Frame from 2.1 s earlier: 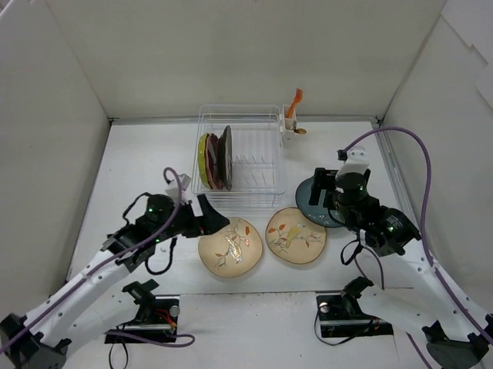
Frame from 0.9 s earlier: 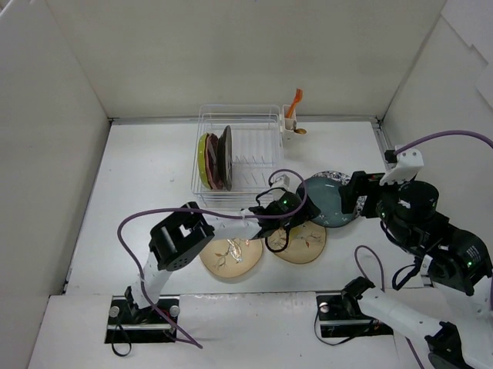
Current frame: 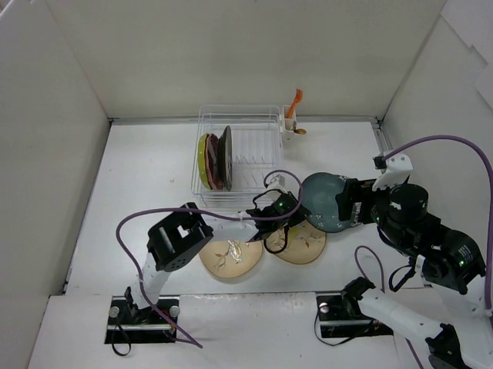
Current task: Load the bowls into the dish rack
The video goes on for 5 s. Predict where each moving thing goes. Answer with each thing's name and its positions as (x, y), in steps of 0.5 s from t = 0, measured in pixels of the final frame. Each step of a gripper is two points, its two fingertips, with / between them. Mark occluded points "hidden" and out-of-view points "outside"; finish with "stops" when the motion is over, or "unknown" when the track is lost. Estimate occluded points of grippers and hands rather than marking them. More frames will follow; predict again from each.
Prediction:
dark teal plate: (328, 202) (314, 198) (309, 180) hidden (244, 144) (237, 148) (234, 152) (233, 157) stops
robot's left gripper: (310, 212)/(311, 211) (296, 206)/(296, 206) (285, 175)/(285, 175) (253, 134)/(253, 134) (241, 131)/(242, 131) (234, 133)/(234, 133) (236, 134)/(236, 135) (231, 143)/(231, 143) (226, 144)/(232, 145) (225, 135)/(248, 137) (198, 182)/(221, 179)
robot's right gripper: (337, 195)/(365, 191) (338, 196)/(366, 192) (337, 197)/(365, 192) (334, 199)/(362, 194) (329, 201)/(355, 196) (325, 202)/(352, 197) (322, 201)/(349, 196) (321, 201)/(347, 196) (320, 202)/(346, 197) (320, 203)/(346, 198) (314, 204)/(339, 199)

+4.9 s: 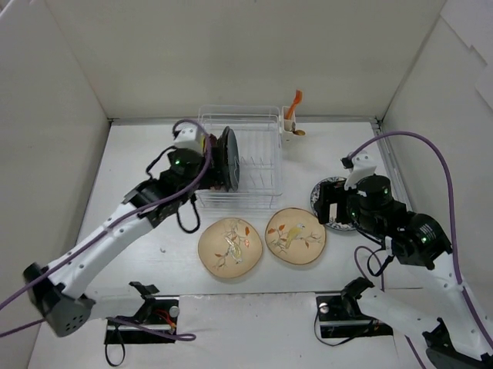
beige bird-pattern plate: (230, 247) (230, 247) (230, 247) (234, 246) (227, 249) (225, 225) (234, 179) (243, 147) (255, 141) (252, 149) (250, 154)
robot's left gripper: (203, 170)/(227, 168) (192, 246)/(207, 240) (201, 260)/(211, 254) (215, 254)/(215, 254) (203, 256)/(204, 256) (191, 237)/(192, 237) (198, 186)/(198, 186) (224, 141)/(224, 141) (238, 125)/(238, 125) (240, 131)/(240, 131) (238, 134)/(238, 134)
robot's right gripper: (316, 204)/(341, 199) (302, 209)/(325, 202) (297, 207)/(319, 200) (296, 210)/(318, 204) (295, 212)/(316, 205) (294, 212)/(315, 204) (297, 204)/(319, 197) (302, 201)/(325, 195) (307, 202)/(330, 196) (309, 203)/(334, 197) (310, 205)/(334, 200)

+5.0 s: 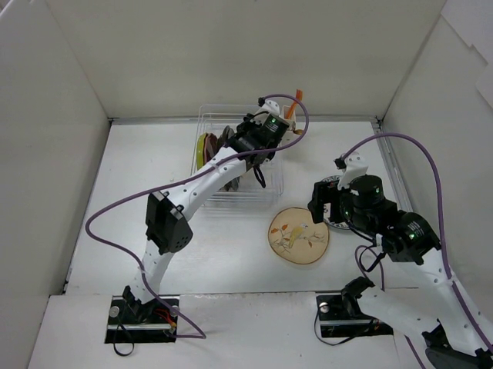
beige bird-pattern plate: (298, 235) (298, 235) (298, 235) (298, 235) (298, 235) (298, 235) (298, 235) (298, 236) (299, 237) (284, 234) (267, 223)
robot's left gripper: (238, 135)/(238, 135) (241, 141)/(243, 142) (235, 141)/(251, 144) (239, 166)/(263, 169) (189, 207)/(217, 203) (151, 222)/(179, 213) (146, 227)/(174, 218) (143, 230)/(171, 220) (139, 231)/(167, 222) (139, 229)/(168, 219) (144, 223)/(174, 215)
robot's right gripper: (310, 205)/(334, 200) (311, 208)/(335, 203) (313, 210)/(338, 206) (315, 207)/(340, 202) (284, 236)/(303, 224) (267, 262)/(282, 247) (267, 253)/(279, 241) (277, 246)/(284, 239) (279, 248)/(280, 247) (252, 236)/(253, 236) (253, 221)/(254, 221)

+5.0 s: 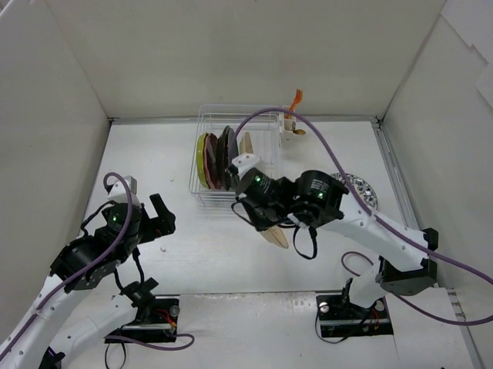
beige bird-pattern plate: (266, 221) (270, 172) (257, 153) (253, 151) (257, 160) stops
robot's left gripper: (145, 223)/(174, 215) (154, 220)/(183, 214) (158, 226)/(187, 220) (159, 227)/(187, 222) (160, 229)/(188, 224) (160, 228)/(188, 223) (159, 223)/(187, 219) (153, 221)/(181, 217) stops
robot's right gripper: (254, 218)/(254, 218) (264, 166)/(264, 166) (252, 132)/(252, 132) (249, 133)/(249, 133) (252, 150)/(253, 150) (247, 144)/(261, 146) (297, 160)/(319, 160) (315, 202)/(335, 198) (315, 213)/(332, 206) (322, 208)/(335, 202) (333, 201)/(333, 201)

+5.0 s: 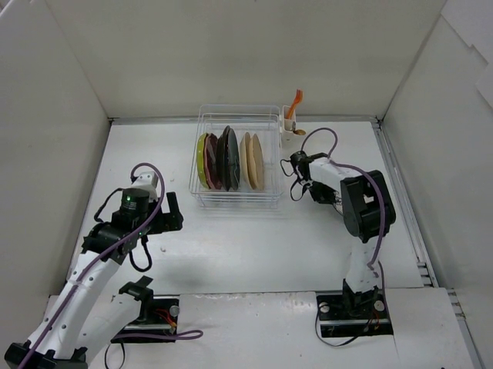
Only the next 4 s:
blue floral-rimmed plate: (355, 194) (333, 178) (318, 162) (287, 148) (274, 143) (269, 152) (268, 159) stops
robot's right gripper: (333, 201)/(333, 201) (319, 173)/(320, 173) (309, 153)/(310, 153) (284, 135)/(285, 135) (274, 127)/(274, 127) (270, 136)/(271, 136) (267, 142)/(267, 142) (262, 140)/(274, 143) (297, 163)/(323, 164)

